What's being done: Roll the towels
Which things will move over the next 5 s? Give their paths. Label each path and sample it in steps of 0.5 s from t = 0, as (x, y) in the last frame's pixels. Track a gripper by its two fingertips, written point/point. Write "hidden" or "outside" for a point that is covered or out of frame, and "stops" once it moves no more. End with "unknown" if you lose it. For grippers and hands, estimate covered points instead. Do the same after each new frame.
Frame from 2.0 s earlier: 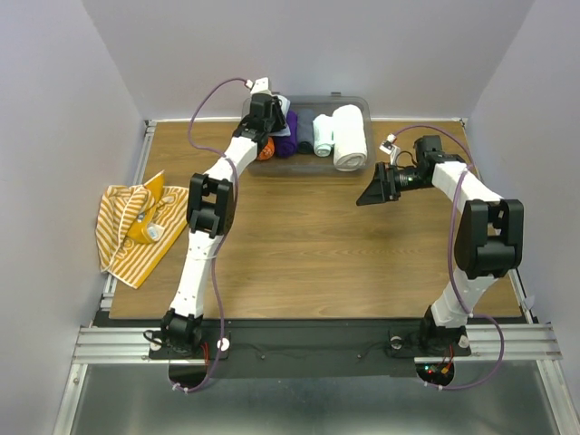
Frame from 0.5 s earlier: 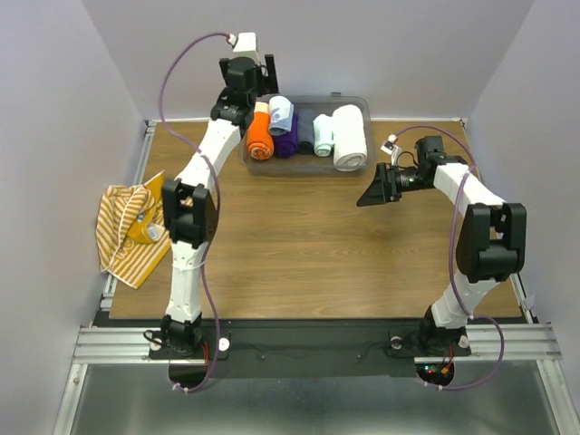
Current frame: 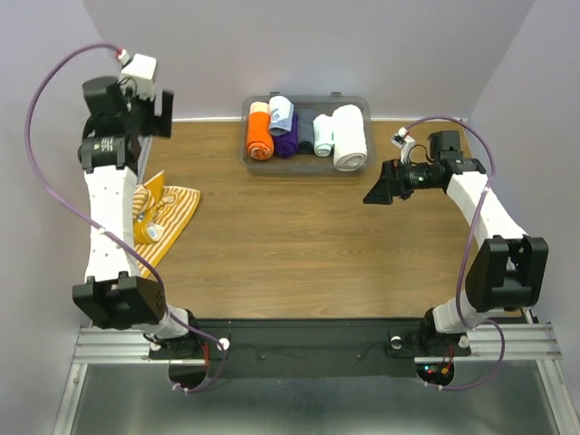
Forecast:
yellow striped towel: (139, 228) (139, 228) (140, 228) (198, 232) (257, 238) (271, 240) (271, 240) (270, 240) (271, 236) (273, 236) (267, 236)
robot's left gripper: (137, 106)/(173, 115) (159, 206)/(179, 215) (178, 216)/(183, 218) (244, 225)/(244, 225) (310, 228)/(314, 233) (298, 177)/(306, 189) (293, 179)/(303, 191) (297, 188)/(306, 199) (292, 185)/(292, 185) (208, 188)/(208, 188) (157, 233)/(160, 234)
robot's right gripper: (364, 200)/(377, 194) (365, 203)/(380, 198) (366, 206)/(382, 202) (366, 206)/(382, 202) (373, 212)/(385, 210) (358, 235)/(366, 236) (339, 238)/(347, 238) (331, 232)/(334, 233) (339, 233)/(339, 233) (356, 233)/(356, 233) (364, 235)/(364, 235)

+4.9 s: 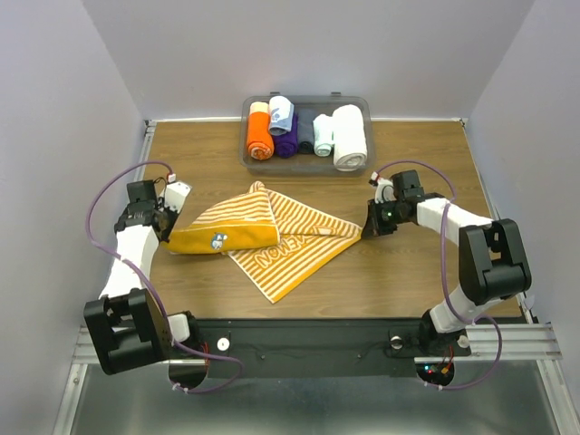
robot's left gripper: (161, 231)/(161, 231) (199, 189)/(214, 214) (264, 210)/(269, 230) (276, 214)/(279, 231) (276, 227)/(278, 239) (281, 207)/(284, 222) (256, 211)/(261, 223) (258, 224)/(261, 234) (266, 238)/(268, 243) (273, 243)/(274, 250) (282, 247)/(282, 247)

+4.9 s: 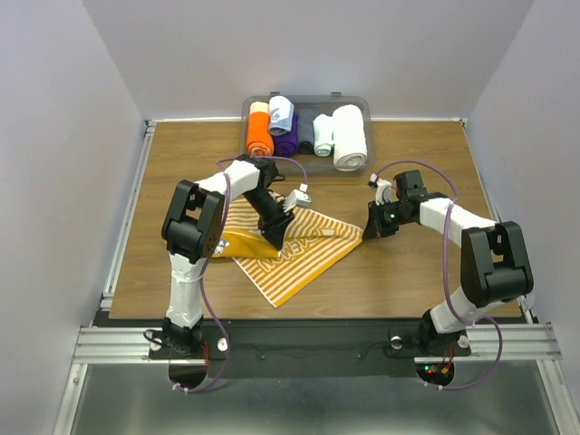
yellow striped towel: (267, 239) (267, 239) (267, 238) (282, 210) (292, 177) (295, 180) (306, 206) (310, 223) (310, 233) (301, 232) (296, 221)
robot's left gripper: (281, 246)/(282, 249) (281, 246)/(281, 246) (282, 241)/(282, 241) (220, 144)/(220, 144) (149, 117)/(149, 117) (132, 129)/(132, 129) (136, 158)/(137, 158) (140, 180)/(140, 180) (140, 190)/(141, 190) (164, 178)/(164, 178) (174, 163)/(174, 163)
robot's right gripper: (363, 238)/(363, 238) (360, 238)/(365, 239) (358, 236)/(358, 236) (385, 204)/(385, 204) (435, 158)/(435, 158) (468, 142)/(468, 142) (496, 151)/(496, 151) (510, 173)/(510, 173) (513, 186)/(513, 186) (453, 186)/(453, 186) (425, 180)/(425, 180)

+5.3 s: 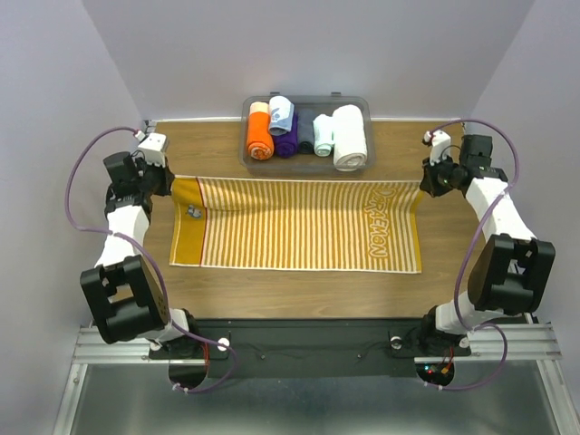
yellow striped towel: (295, 225) (294, 236) (294, 240) (294, 240) (297, 235) (303, 226) stops
robot's left gripper: (171, 175)/(171, 175) (175, 221)/(175, 221) (162, 220)/(177, 246) (175, 211)/(196, 232) (183, 222)/(206, 229) (195, 209)/(219, 214) (184, 196)/(203, 217) (187, 210)/(205, 230) (186, 212)/(204, 232) (183, 213)/(201, 232) (182, 220)/(194, 238)
robot's right gripper: (422, 186)/(422, 186) (419, 212)/(419, 212) (412, 234)/(429, 220) (401, 223)/(410, 218) (395, 234)/(404, 230) (402, 208)/(410, 204) (418, 233)/(421, 227) (416, 238)/(419, 233) (415, 233)/(418, 227) (414, 230)/(415, 227) (416, 222)/(416, 222)

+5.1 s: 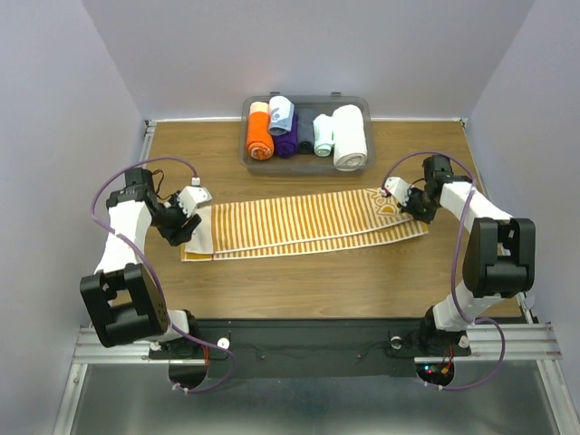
robot's left gripper: (182, 225)/(191, 240) (180, 241)/(185, 255) (182, 245)/(184, 258) (187, 247)/(188, 258) (190, 249)/(190, 254) (187, 241)/(187, 241) (185, 247)/(185, 247) (177, 234)/(177, 234) (176, 255)/(176, 255) (176, 246)/(176, 246) (175, 257)/(175, 257)
robot's right gripper: (416, 218)/(416, 218) (416, 217)/(416, 217) (416, 216)/(416, 216) (416, 217)/(416, 217) (416, 219)/(416, 219) (416, 217)/(416, 217) (416, 216)/(416, 216) (417, 211)/(417, 211) (415, 238)/(415, 238) (415, 222)/(415, 222) (419, 235)/(419, 235)

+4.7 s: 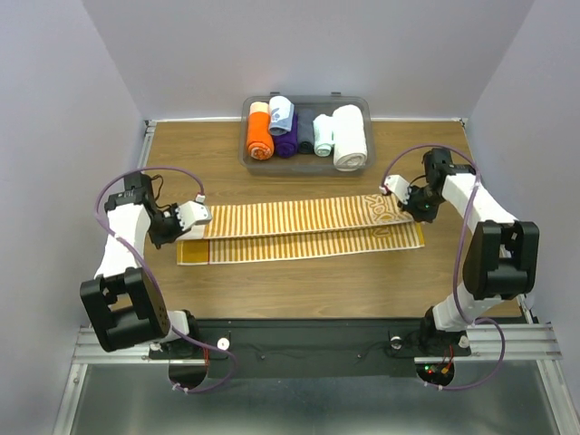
robot's left gripper: (173, 240)/(173, 240) (178, 265)/(178, 265) (179, 267)/(179, 267) (170, 250)/(170, 250) (169, 255)/(169, 255) (177, 267)/(177, 267) (171, 248)/(179, 266) (186, 208)/(195, 215) (189, 212)/(190, 212) (185, 201)/(187, 202) (197, 213)/(197, 213)
robot's right gripper: (417, 221)/(417, 221) (417, 240)/(417, 240) (416, 241)/(416, 241) (423, 221)/(423, 221) (422, 240)/(422, 240) (420, 245)/(420, 245) (418, 233)/(422, 223) (393, 209)/(396, 205) (394, 217)/(397, 214) stops

